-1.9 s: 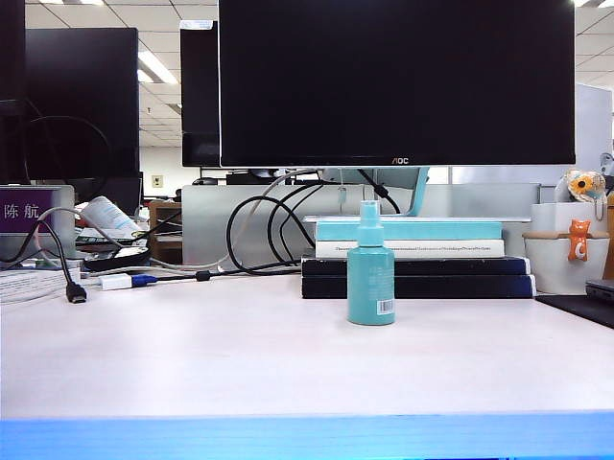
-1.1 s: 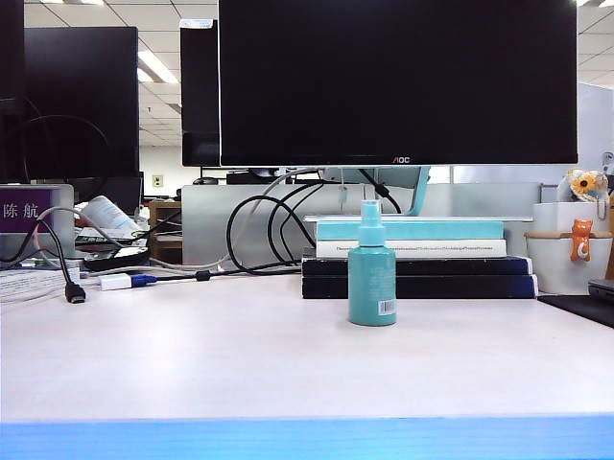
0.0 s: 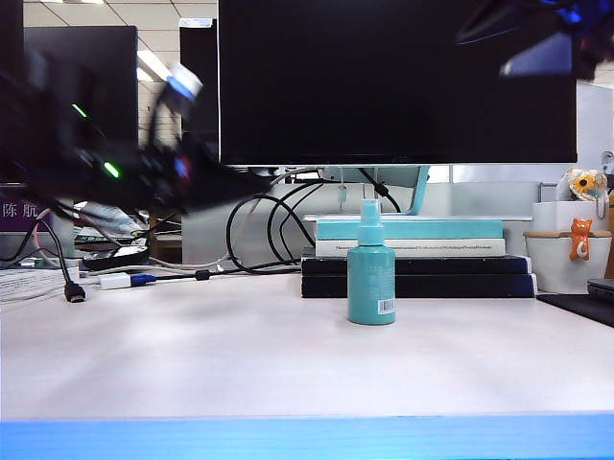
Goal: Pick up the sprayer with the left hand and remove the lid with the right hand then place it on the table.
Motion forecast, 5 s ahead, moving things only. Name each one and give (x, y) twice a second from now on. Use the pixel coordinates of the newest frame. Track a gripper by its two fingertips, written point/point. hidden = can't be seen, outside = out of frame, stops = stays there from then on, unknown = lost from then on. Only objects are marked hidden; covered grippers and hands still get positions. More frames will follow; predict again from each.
teal spray bottle: (370, 266) (370, 266) (370, 266) (370, 266) (373, 240) (379, 121) (421, 111) (436, 118) (447, 144) (364, 182) (309, 248)
clear plastic lid: (369, 213) (369, 213) (369, 213) (369, 213) (369, 185) (371, 63) (416, 48) (432, 47) (447, 56) (457, 102) (448, 205)
robot's left gripper: (258, 194)/(273, 189) (316, 253)/(320, 254) (375, 287)/(386, 293) (401, 280)/(419, 281) (407, 274)/(414, 267) (413, 147)/(408, 116) (483, 120)/(474, 80) (486, 122)/(480, 84) (488, 151)/(496, 118) (411, 179)/(420, 155) (343, 292)/(356, 292)
robot's right gripper: (462, 36)/(501, 70) (479, 53)/(517, 87) (476, 59)/(512, 95) (476, 60)/(511, 96) (471, 55)/(503, 94) (420, 16)/(436, 80) (406, 21)/(419, 78) (412, 49)/(416, 61) (426, 61)/(432, 70) (443, 83)/(450, 90) (422, 221)/(431, 225)

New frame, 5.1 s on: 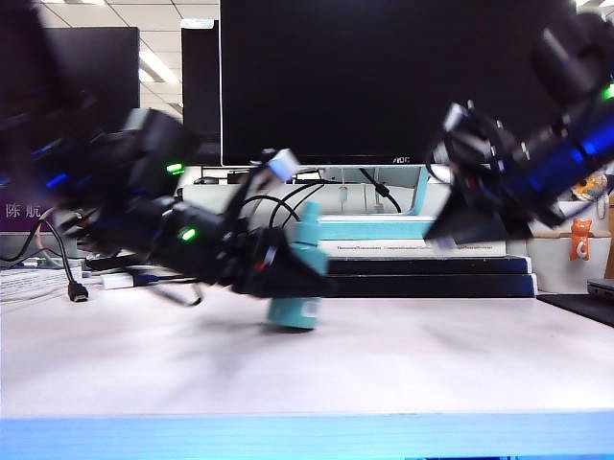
teal spray bottle: (299, 269) (260, 254) (245, 257) (242, 268) stops
clear plastic lid: (443, 239) (445, 290) (445, 306) stops
robot's left gripper: (323, 289)/(337, 292) (278, 250)/(299, 252) (255, 281)/(279, 280) (241, 289)/(294, 290) (215, 183)/(271, 179) outside outside outside outside outside outside
robot's right gripper: (425, 241)/(434, 245) (433, 305)/(442, 308) (424, 306)/(434, 309) (404, 298)/(446, 310) (395, 191)/(445, 214) (455, 32)/(515, 65) (579, 44)/(579, 44) (595, 194)/(595, 194) (594, 192)/(595, 192) outside outside

